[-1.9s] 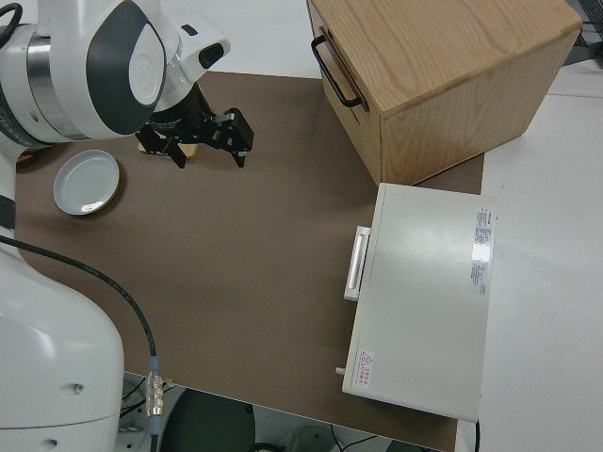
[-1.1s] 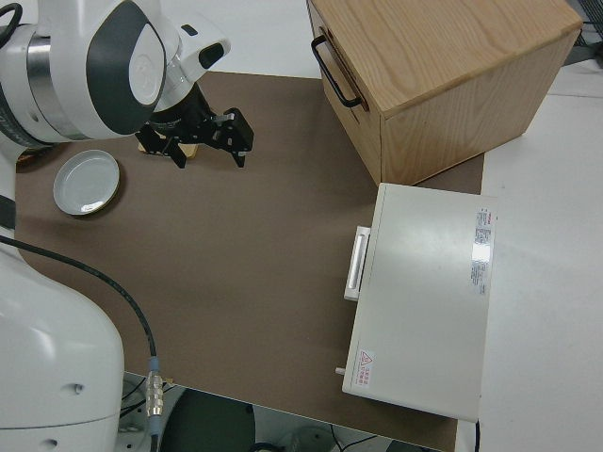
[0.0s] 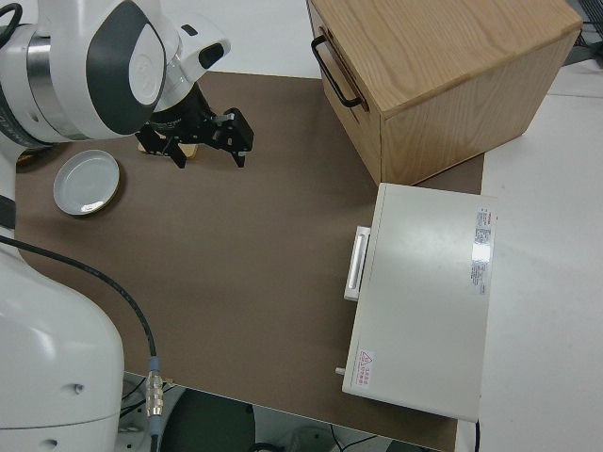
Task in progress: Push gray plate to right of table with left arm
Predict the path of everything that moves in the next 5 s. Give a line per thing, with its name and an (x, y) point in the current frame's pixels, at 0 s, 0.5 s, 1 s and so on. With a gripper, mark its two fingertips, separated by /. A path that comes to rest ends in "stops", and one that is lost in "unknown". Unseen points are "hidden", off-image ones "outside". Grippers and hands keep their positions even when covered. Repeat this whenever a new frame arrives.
gray plate: (87, 182) (87, 182) (87, 182) (87, 182) (87, 182) (87, 182) (87, 182) (87, 183) (87, 187) (93, 188) (98, 190)
left gripper: outside outside outside outside outside (38, 201)/(67, 192) (44, 203)/(68, 196) (51, 203)/(66, 198) (58, 201)/(62, 200) (63, 203)/(67, 202) (69, 205)/(73, 204)

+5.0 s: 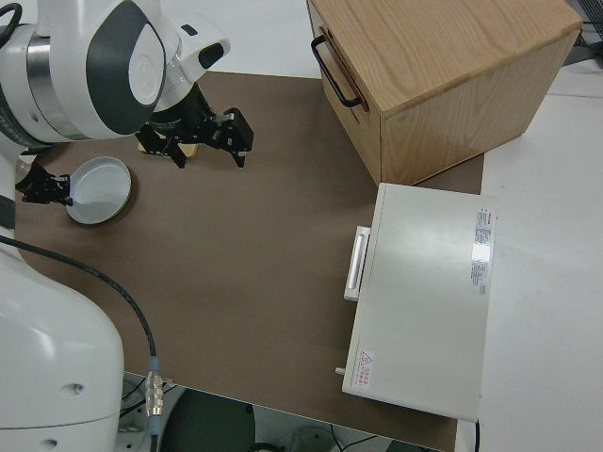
gray plate: (98, 190) (123, 198) (147, 206) (171, 213) (195, 219) (218, 225) (233, 230) (241, 235) stops
left gripper: (69, 205)/(73, 204) (93, 214)/(96, 213) (117, 223)/(120, 222) (140, 231)/(144, 230) (163, 238)/(167, 237) (186, 245)/(190, 244) (200, 252)/(207, 249) (205, 259)/(218, 253) (200, 262)/(224, 251) (183, 258)/(220, 243) (153, 245)/(192, 235)

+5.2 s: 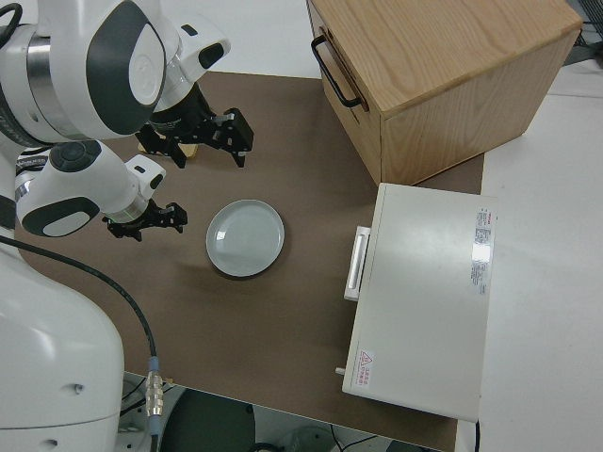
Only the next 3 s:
left gripper: (140, 240)/(181, 232) (76, 201)/(117, 199) (37, 178)/(78, 179) outside outside outside outside

